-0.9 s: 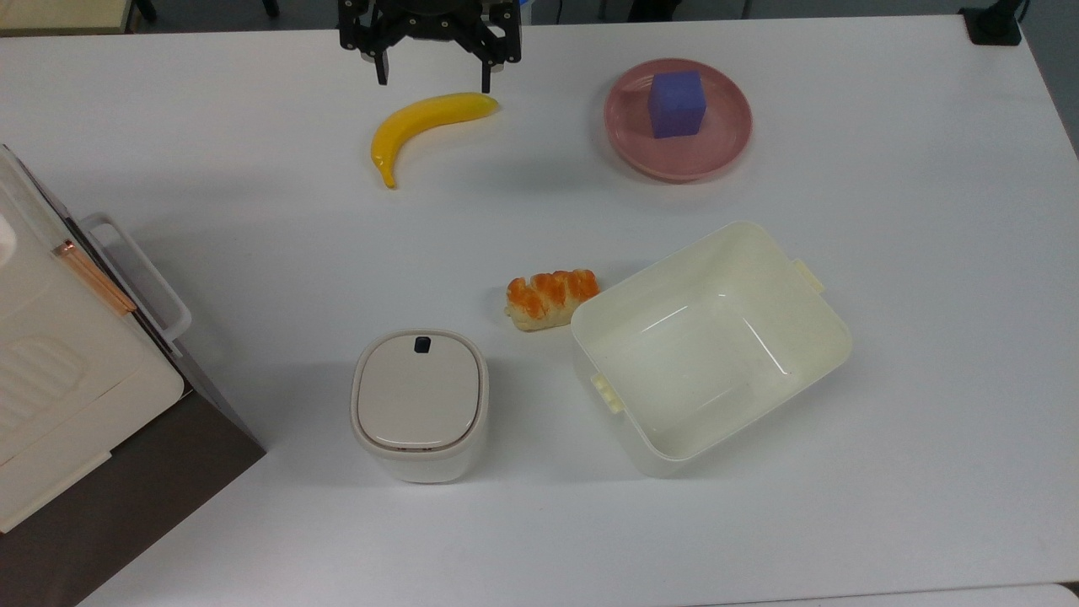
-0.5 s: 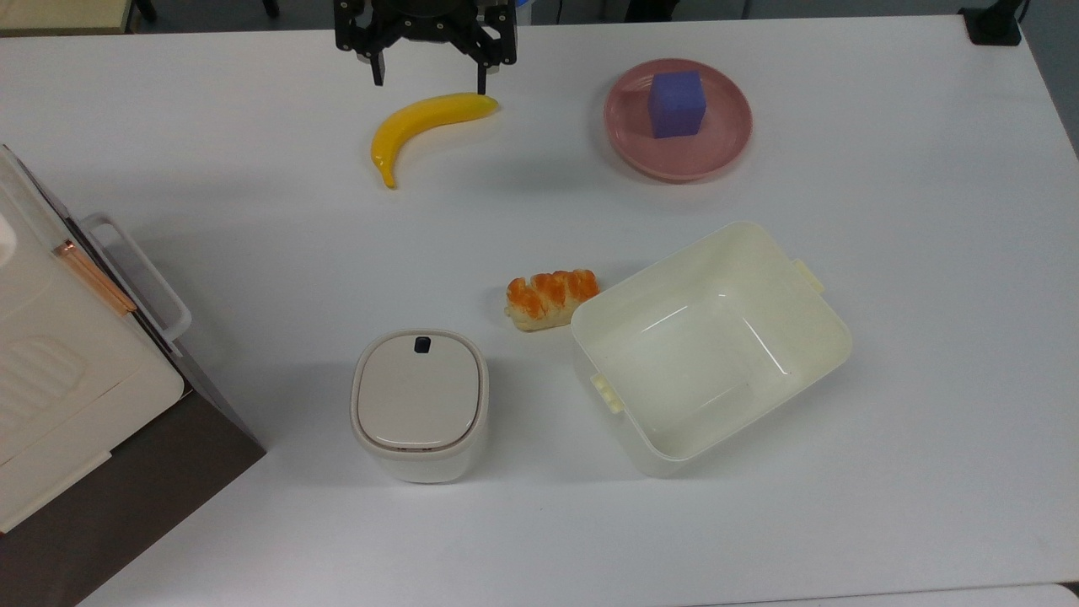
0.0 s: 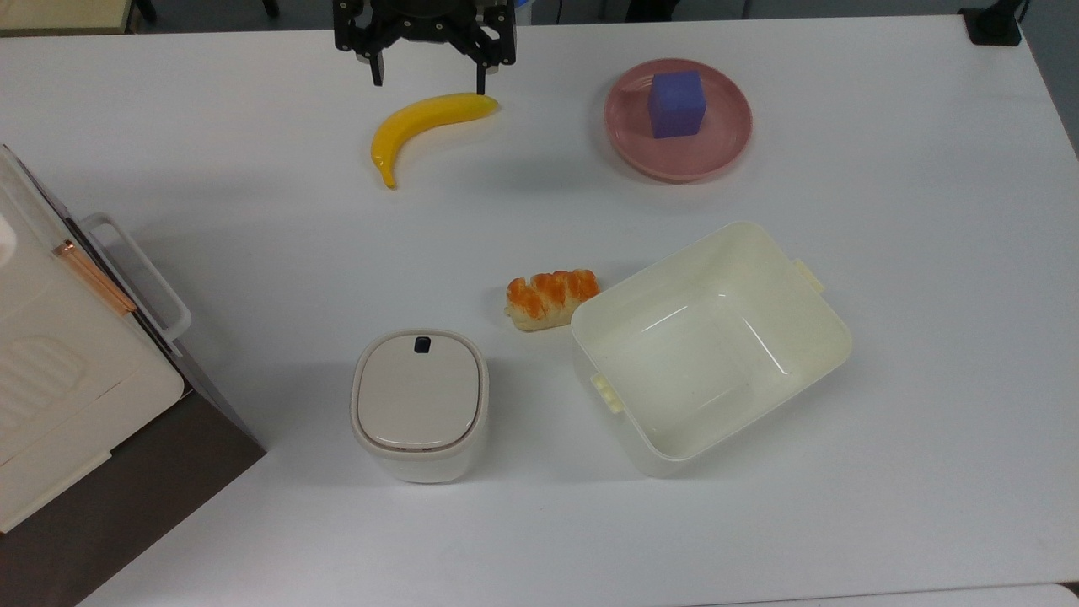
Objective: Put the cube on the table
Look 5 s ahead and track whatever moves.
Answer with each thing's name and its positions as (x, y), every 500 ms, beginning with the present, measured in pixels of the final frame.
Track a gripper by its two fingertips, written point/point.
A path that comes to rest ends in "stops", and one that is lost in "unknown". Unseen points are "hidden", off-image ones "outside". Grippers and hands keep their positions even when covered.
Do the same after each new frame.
purple cube: (676, 105) (676, 105) (676, 105) (676, 105) (676, 105) (676, 105) (676, 102) (604, 123) (504, 177) (436, 240) (416, 260)
gripper: (383, 77)/(475, 86) (411, 84)/(503, 89) (543, 92)/(626, 82) (622, 82)/(696, 65) (636, 84)/(704, 74) (649, 92)/(712, 86) (662, 99)/(699, 95) (626, 95)/(666, 92) (467, 158)/(510, 154) (412, 188)/(487, 184) (373, 141)/(462, 143)

